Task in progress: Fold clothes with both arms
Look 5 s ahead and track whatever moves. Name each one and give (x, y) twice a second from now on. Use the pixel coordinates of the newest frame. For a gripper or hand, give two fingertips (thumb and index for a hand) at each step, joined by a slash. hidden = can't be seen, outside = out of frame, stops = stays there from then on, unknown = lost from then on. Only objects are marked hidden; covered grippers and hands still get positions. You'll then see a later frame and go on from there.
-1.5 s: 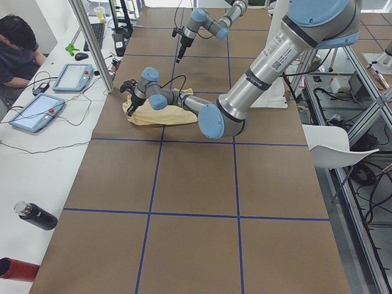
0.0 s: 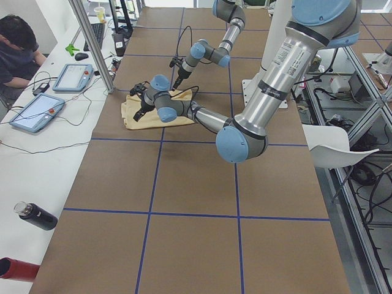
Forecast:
pale yellow shirt: (158, 111) (158, 111) (158, 111) (158, 111) (158, 111) (163, 107) (175, 98) (178, 96) stops
robot's right gripper: (173, 91)/(176, 86) (174, 92)/(176, 88) (174, 92)/(176, 88) (173, 93)/(175, 89) (174, 93)/(174, 93) (176, 90)/(176, 90) (191, 80)/(191, 80) (193, 79)/(194, 76) (189, 87)/(191, 78) (193, 88)/(193, 78) (196, 85)/(196, 75)

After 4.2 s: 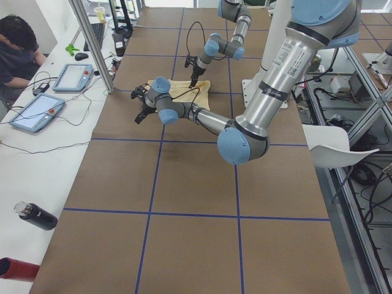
human hand on the left: outside outside outside outside outside outside outside outside outside (26, 80)/(25, 85) (16, 79)/(18, 84)
robot's left gripper: (138, 123)/(148, 114) (138, 123)/(148, 114) (138, 123)/(148, 114) (138, 123)/(148, 114) (138, 123)/(148, 114) (139, 123)/(148, 114) (139, 124)/(148, 114) (139, 123)/(148, 114) (139, 123)/(149, 114) (142, 119)/(151, 109) (171, 107)/(177, 95)
robot's right gripper: (190, 88)/(192, 79) (195, 87)/(194, 77) (197, 85)/(196, 75) (197, 85)/(196, 75) (199, 88)/(198, 78) (198, 85)/(198, 82) (197, 82)/(196, 81) (198, 76)/(198, 76) (202, 79)/(201, 73) (194, 75)/(194, 67) (194, 66)/(193, 59)

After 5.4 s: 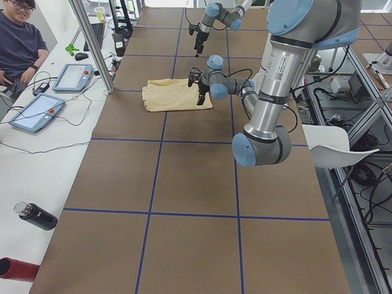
human hand on the left: (9, 79)/(12, 84) (7, 79)/(8, 84) (7, 79)/(6, 84) (6, 79)/(6, 83) (5, 80)/(5, 84) (4, 80)/(4, 84) (3, 81)/(4, 84) (4, 77)/(5, 82) (8, 70)/(9, 76) (30, 63)/(33, 67) (53, 55)/(56, 59)
human hand (with wristwatch) on the right: (21, 78)/(21, 83) (14, 78)/(15, 83) (9, 78)/(10, 82) (7, 76)/(9, 81) (5, 75)/(7, 80) (3, 74)/(5, 80) (1, 74)/(3, 79) (5, 71)/(7, 76) (16, 66)/(19, 72) (35, 58)/(37, 63) (53, 51)/(56, 55)
robot's left gripper: (197, 105)/(199, 93) (204, 109)/(205, 99) (206, 110)/(206, 104) (208, 110)/(208, 105) (209, 108)/(209, 104) stops
robot's right gripper: (197, 58)/(195, 50) (197, 56)/(195, 49) (197, 56)/(195, 49) (197, 57)/(195, 49) (197, 57)/(195, 49) (197, 57)/(195, 50) (196, 58)/(195, 51) (194, 67)/(195, 60) (192, 76)/(193, 71) (192, 79)/(194, 75) (192, 80)/(193, 77)

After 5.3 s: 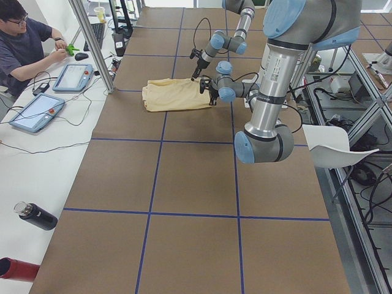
pale yellow shirt: (178, 95) (178, 95) (187, 91) (196, 86) (203, 83) (198, 85) (195, 86) (194, 87) stops
human hand on the left: (65, 51)/(69, 54) (67, 51)/(71, 53) (66, 52)/(70, 53) (65, 52)/(69, 53) (64, 52)/(68, 53) (64, 52)/(68, 53) (64, 51)/(67, 52) (61, 47)/(65, 49) (59, 43)/(62, 45) stops
robot's left gripper: (210, 105)/(210, 105) (210, 105)/(210, 105) (211, 102)/(211, 102) (219, 88)/(219, 88) (229, 77)/(229, 77) (209, 77)/(209, 77) (188, 82)/(188, 82) (177, 91)/(178, 90) (170, 95)/(175, 88) (167, 100)/(175, 91) (167, 101)/(175, 91)
robot's right gripper: (192, 81)/(193, 77) (192, 80)/(193, 79) (193, 78)/(193, 78) (211, 65)/(211, 65) (218, 59)/(218, 59) (205, 60)/(205, 60) (193, 62)/(193, 62) (186, 68)/(186, 67) (182, 67)/(184, 60) (190, 79)/(193, 72) (190, 90)/(194, 82)

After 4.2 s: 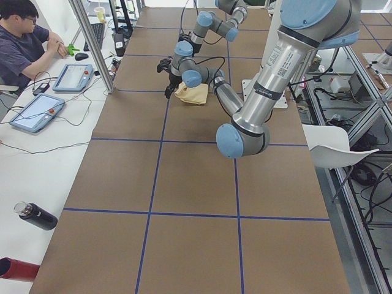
robot's right gripper: (186, 70)/(188, 64) (189, 85)/(193, 77) (191, 92)/(195, 84) (195, 95)/(199, 86) (186, 92)/(189, 84) (167, 87)/(169, 81) (164, 83)/(166, 76) (186, 77)/(188, 69) (190, 83)/(193, 76) (179, 80)/(180, 75) (166, 73)/(167, 70)

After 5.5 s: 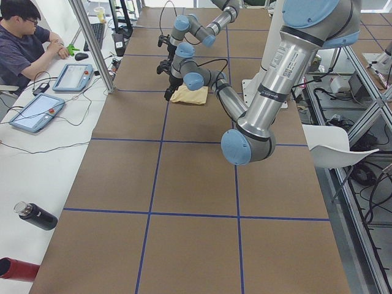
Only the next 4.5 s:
human hand on the left: (59, 43)/(63, 46) (62, 45)/(67, 47) (66, 47)/(71, 48) (66, 49)/(71, 50) (66, 50)/(70, 51) (64, 49)/(68, 49) stops
human hand (with wristwatch) on the right: (64, 51)/(66, 58) (64, 50)/(66, 54) (63, 47)/(67, 50) (66, 47)/(69, 50) (67, 46)/(71, 49) (64, 46)/(69, 47) stops
robot's left gripper: (168, 100)/(176, 91) (175, 106)/(184, 96) (169, 120)/(180, 110) (163, 145)/(175, 133) (157, 184)/(169, 169) (174, 224)/(183, 202) (186, 220)/(192, 197) (185, 211)/(192, 190) stops
robot's right gripper: (168, 70)/(169, 62) (181, 44)/(181, 36) (190, 15)/(187, 8) (204, 5)/outside (207, 5)/outside (207, 5)/outside (207, 5)/outside (207, 6)/(205, 0) (209, 7)/(207, 2) (209, 7)/(208, 2)

